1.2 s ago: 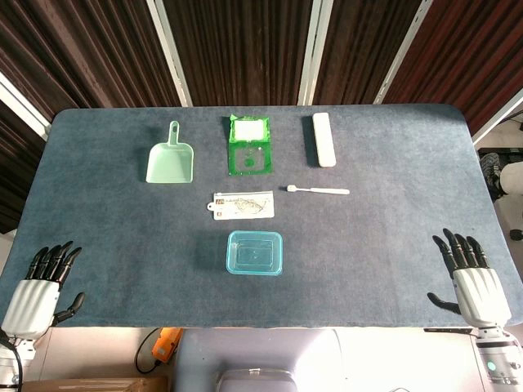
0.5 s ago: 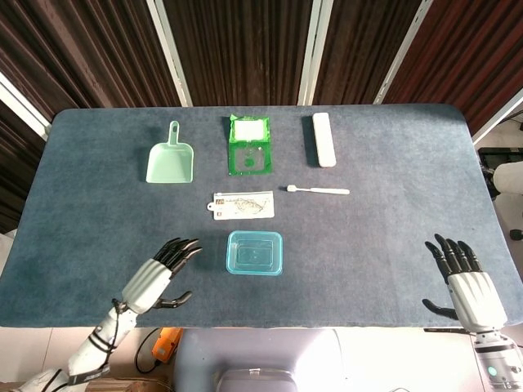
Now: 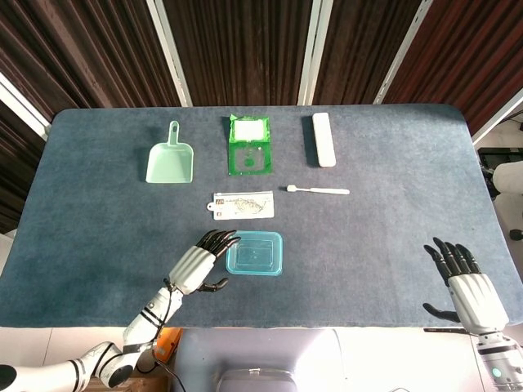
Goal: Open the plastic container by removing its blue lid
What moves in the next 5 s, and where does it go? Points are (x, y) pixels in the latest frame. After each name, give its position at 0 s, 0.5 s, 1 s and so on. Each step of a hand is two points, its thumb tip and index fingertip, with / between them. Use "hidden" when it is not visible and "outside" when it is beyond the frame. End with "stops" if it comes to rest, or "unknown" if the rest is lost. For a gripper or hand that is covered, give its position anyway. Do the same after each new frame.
blue plastic lid: (254, 252) (255, 252) (256, 251) (261, 257) (270, 268) stops
clear plastic container: (254, 254) (255, 254) (256, 253) (261, 258) (270, 269) (269, 267) (269, 267) stops
left robot hand: (228, 279)/(240, 238) (236, 275)/(249, 234) (239, 273)/(253, 233) (244, 278)/(259, 237) (251, 287)/(269, 246) (251, 286)/(268, 244) (251, 287)/(269, 245) stops
right robot hand: (423, 305)/(424, 246) (429, 305)/(431, 245) (427, 306)/(429, 246) (397, 302)/(390, 246) (350, 294)/(329, 244) (299, 303)/(284, 281) (290, 296)/(280, 282) (291, 294)/(281, 281) (289, 294)/(280, 280) (288, 293)/(279, 278) (284, 287)/(276, 272)

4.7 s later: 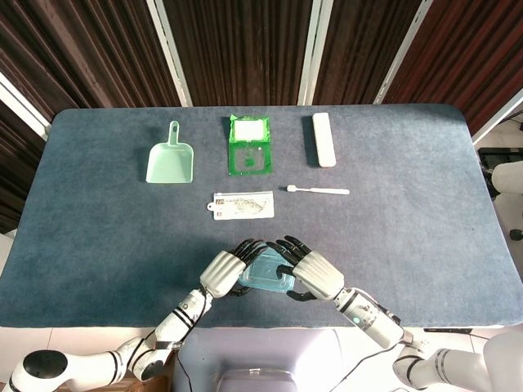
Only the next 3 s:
blue plastic lid: (267, 268) (269, 266) (271, 267) (274, 258) (299, 227) (332, 240) (334, 254)
clear plastic container: (267, 269) (267, 272) (272, 276) (277, 281) (280, 286) stops
left robot hand: (249, 288)/(266, 247) (249, 291)/(268, 249) (253, 290)/(271, 251) (251, 283)/(268, 246) (229, 271)/(245, 233) (175, 257)/(183, 217) (131, 260)/(136, 218)
right robot hand: (287, 292)/(279, 278) (283, 283)/(275, 268) (283, 284)/(275, 272) (286, 275)/(279, 265) (311, 244)/(305, 235) (337, 247)/(323, 231) (361, 287)/(331, 246)

